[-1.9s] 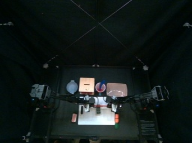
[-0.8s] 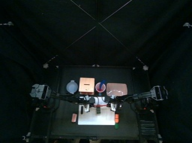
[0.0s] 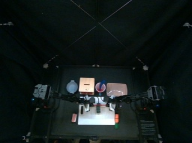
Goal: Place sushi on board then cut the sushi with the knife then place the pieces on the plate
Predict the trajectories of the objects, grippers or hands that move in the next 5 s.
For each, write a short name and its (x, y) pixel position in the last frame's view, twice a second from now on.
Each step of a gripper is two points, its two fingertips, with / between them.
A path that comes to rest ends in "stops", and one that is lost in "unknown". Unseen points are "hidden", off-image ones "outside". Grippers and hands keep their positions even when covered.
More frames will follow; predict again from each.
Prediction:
red toy knife: (100, 105) (100, 105) (100, 103) (99, 105) (99, 107) (100, 107) (100, 108) (100, 109) (99, 109) (99, 110) (99, 111)
robot's left gripper: (93, 105)/(93, 108) (93, 104)/(93, 106) (94, 102)/(94, 104) (92, 106)/(92, 108) (93, 107)/(93, 110) (93, 107)/(93, 110) (93, 108)/(93, 110) (93, 108)/(93, 111) (93, 109)/(92, 112) (91, 110)/(91, 113) (91, 111)/(91, 114)
robot's right gripper: (107, 106)/(107, 105) (107, 105)/(107, 105) (106, 104)/(106, 103) (107, 107)/(107, 107) (107, 109)/(107, 108) (108, 109)/(108, 108) (108, 109)/(108, 108) (108, 110)/(108, 110) (108, 111)/(108, 110) (107, 111)/(107, 111) (108, 113)/(108, 112)

